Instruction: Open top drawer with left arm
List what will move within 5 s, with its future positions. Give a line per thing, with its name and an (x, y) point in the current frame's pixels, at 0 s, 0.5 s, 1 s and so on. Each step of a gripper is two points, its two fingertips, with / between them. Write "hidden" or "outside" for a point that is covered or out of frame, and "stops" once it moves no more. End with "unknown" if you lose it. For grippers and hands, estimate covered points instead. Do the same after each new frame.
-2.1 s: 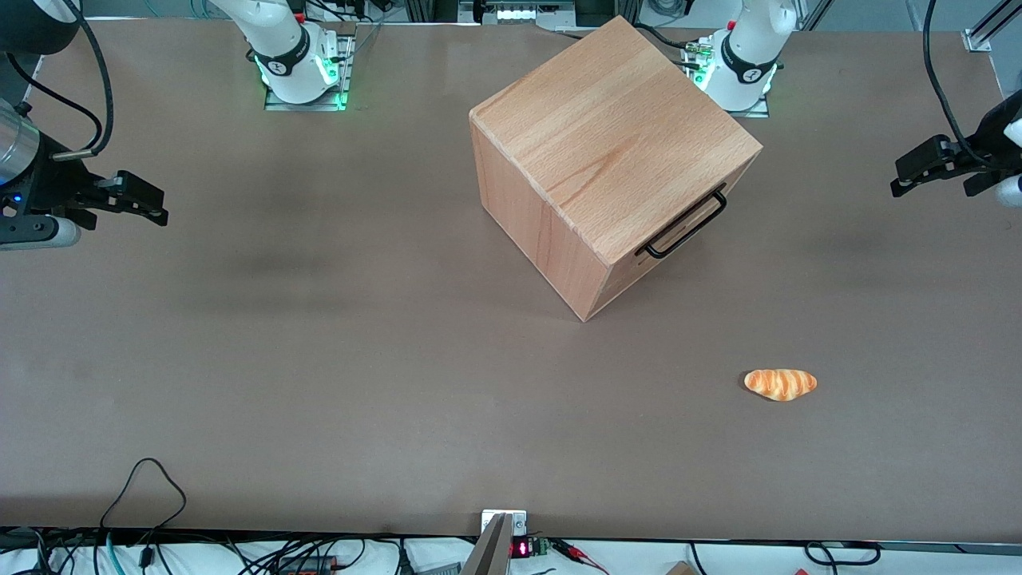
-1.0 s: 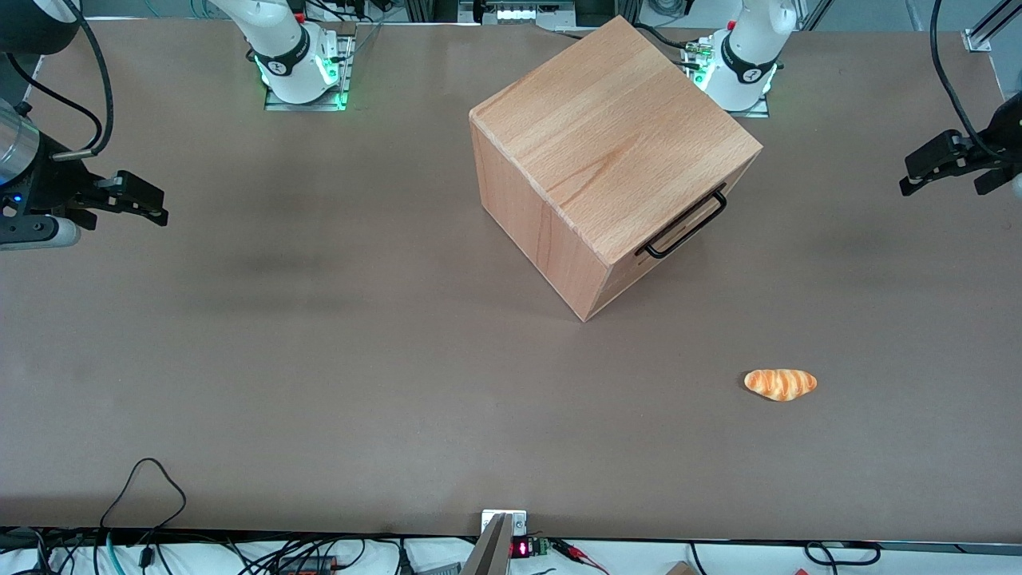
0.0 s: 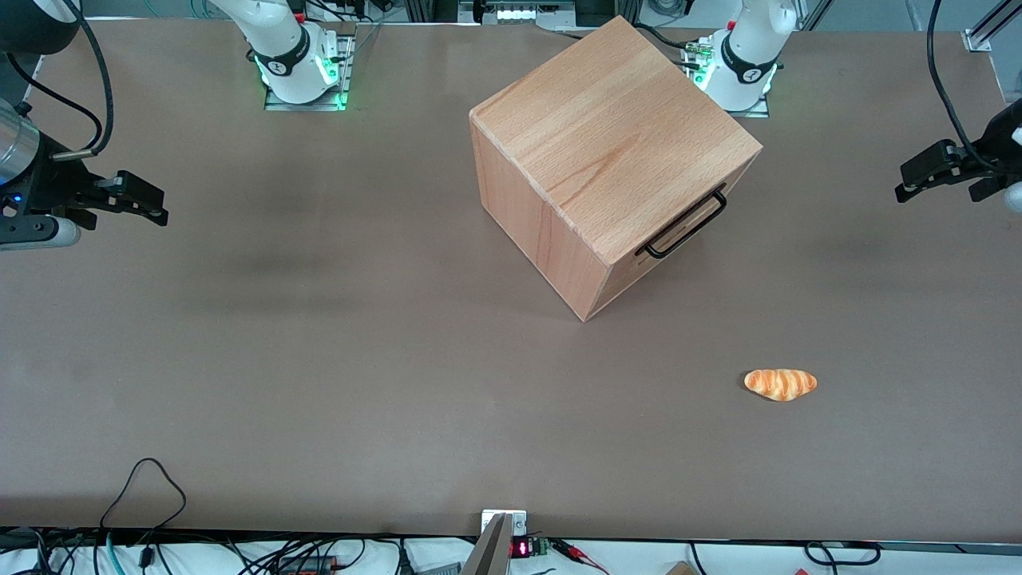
wooden top drawer with black handle: (632, 184) (632, 184) (632, 184) (632, 184) (632, 184) (632, 184) (632, 184) (632, 184) (636, 188) (644, 195) (652, 203)
gripper: (900, 196)/(969, 196) (883, 197)/(951, 199) (851, 196)/(918, 211) (809, 200)/(865, 231) (773, 208)/(813, 250) (726, 223)/(759, 265) (699, 234)/(729, 276) (686, 233)/(712, 275) (683, 234)/(708, 276) (683, 237)/(708, 279) (690, 250)/(717, 291)

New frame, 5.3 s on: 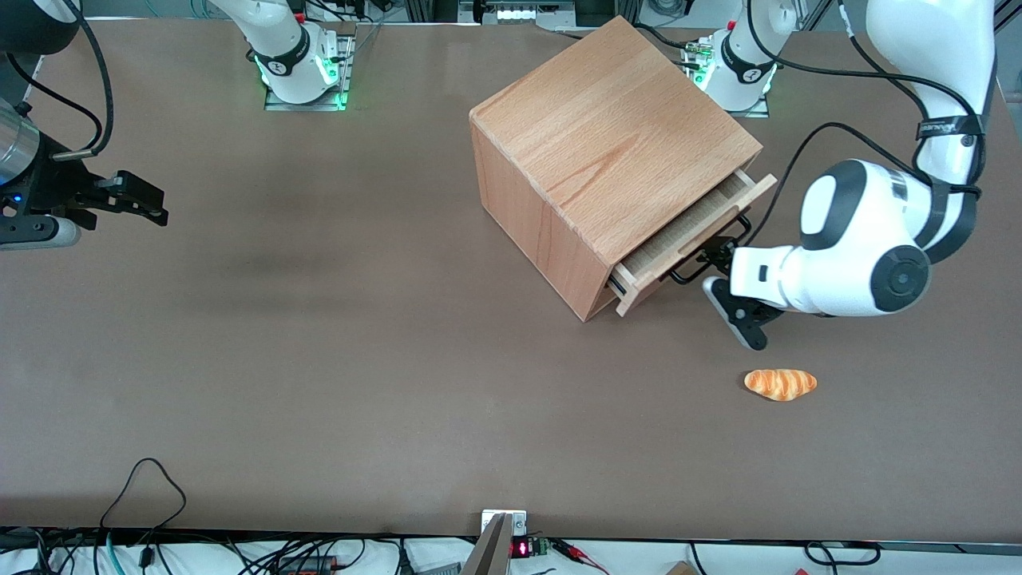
wooden top drawer with black handle: (656, 208) (674, 224) (688, 238) (697, 247) (706, 256) (715, 264) stops
gripper: (700, 258)/(729, 297) (723, 273)/(752, 310) (737, 286)/(766, 323) (747, 292)/(775, 328) (758, 302)/(787, 337) (765, 309)/(794, 344) (771, 314)/(800, 349) (771, 315)/(800, 350) (772, 316)/(801, 350) (786, 314)/(815, 350) (785, 308)/(813, 345)

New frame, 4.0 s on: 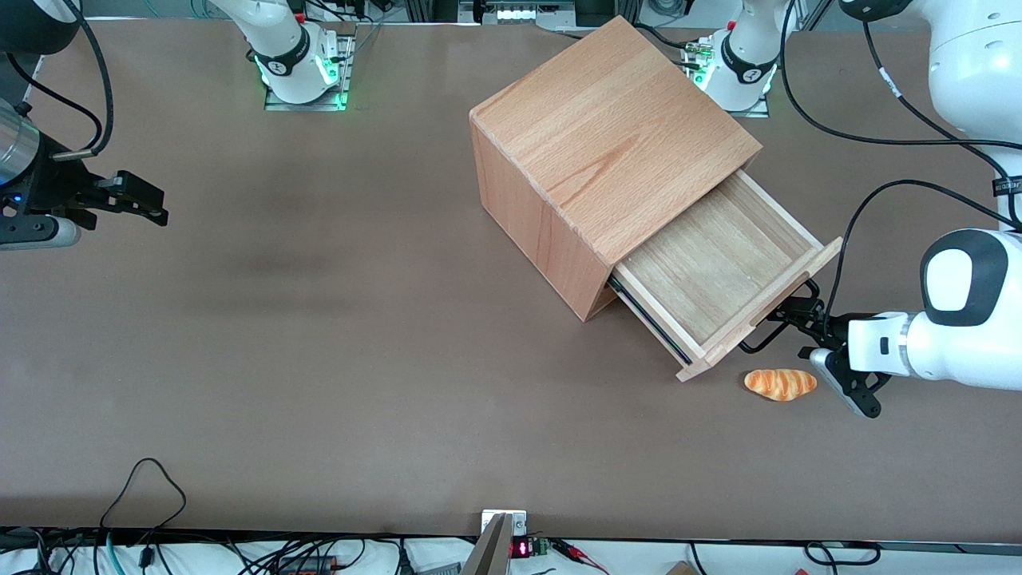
gripper: (772, 316)/(801, 350) (786, 314)/(816, 350) (785, 308)/(813, 345) (825, 303)/(857, 340) (891, 286)/(944, 316) (930, 269)/(997, 291) (940, 250)/(1011, 263) (919, 229)/(994, 238) (919, 205)/(993, 212) (915, 196)/(987, 204) (908, 192)/(980, 198)

